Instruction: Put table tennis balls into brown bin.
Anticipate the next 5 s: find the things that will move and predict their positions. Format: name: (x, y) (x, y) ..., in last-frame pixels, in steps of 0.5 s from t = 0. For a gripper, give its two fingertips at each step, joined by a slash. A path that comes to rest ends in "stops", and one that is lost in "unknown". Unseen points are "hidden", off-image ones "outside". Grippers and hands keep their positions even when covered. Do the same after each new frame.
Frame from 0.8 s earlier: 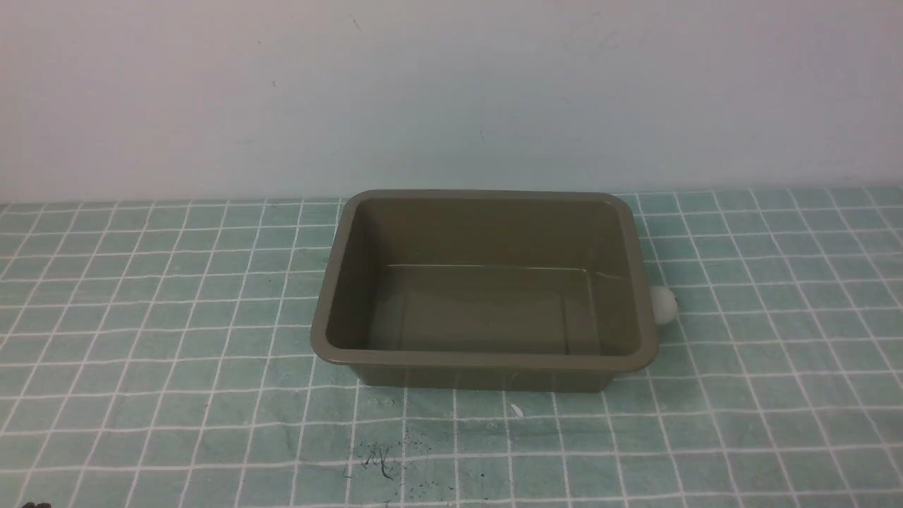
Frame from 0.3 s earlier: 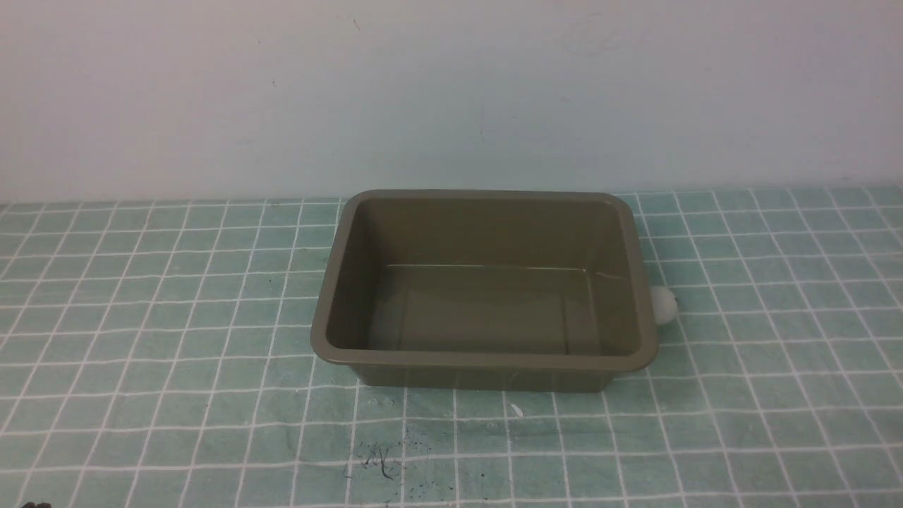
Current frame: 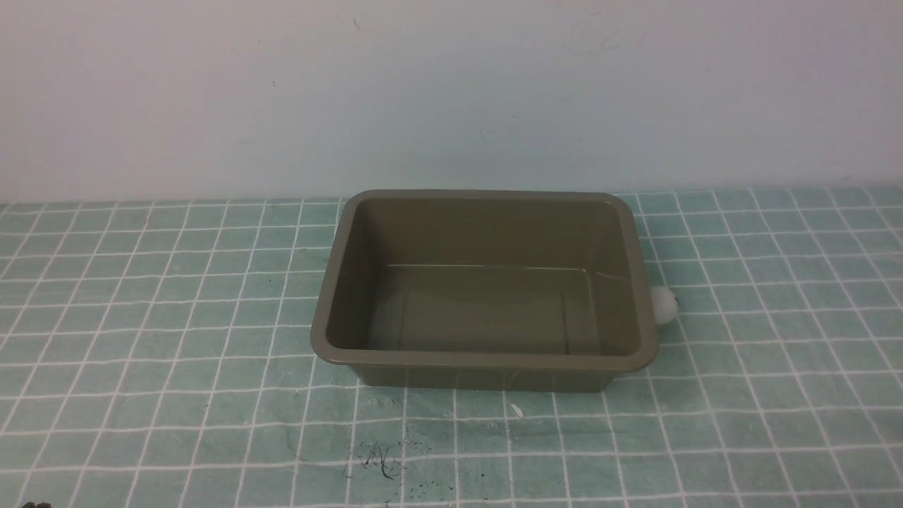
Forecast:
brown plastic bin: (484, 288) (484, 288) (484, 288) (484, 288) (459, 288) (443, 288) stops
white table tennis ball: (657, 305) (657, 305) (657, 305) (657, 305) (657, 305) (657, 305) (679, 272) (575, 264) (543, 293) (539, 311) (539, 307)
white table tennis ball: hidden hidden hidden hidden (622, 250) (622, 250) (622, 250) (622, 250) (622, 250) (627, 250) (591, 261)
robot's right gripper: outside outside outside (681, 270)/(681, 270) (620, 283)/(620, 283) (646, 265)/(674, 261) (655, 296)/(688, 289) (538, 205)/(574, 200) (662, 143)/(717, 141) (608, 227)/(651, 230) (635, 196)/(666, 201)

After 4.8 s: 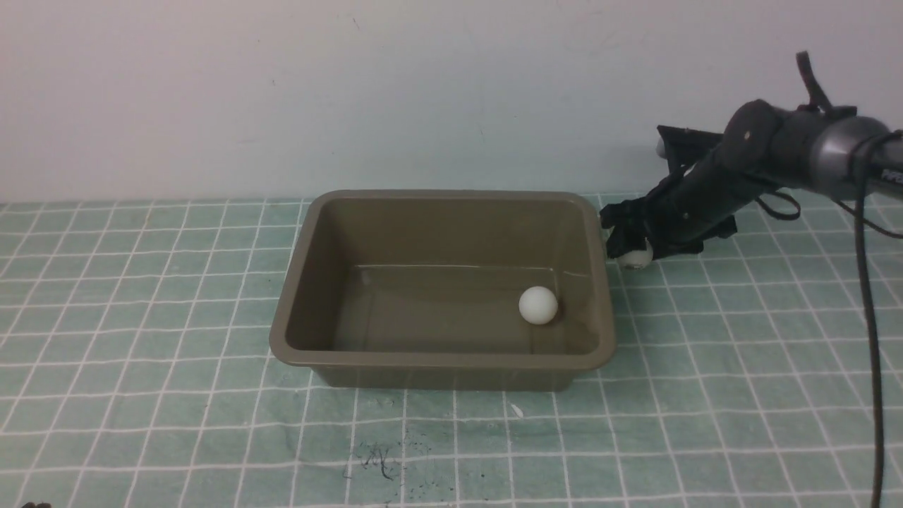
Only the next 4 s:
white table tennis ball: (635, 251) (526, 275) (417, 299) (351, 318) (352, 327) (356, 326) (357, 322) stops
robot's right gripper: (615, 248)/(644, 251) (551, 154)/(586, 152) (755, 9)/(761, 8) outside outside outside outside stops

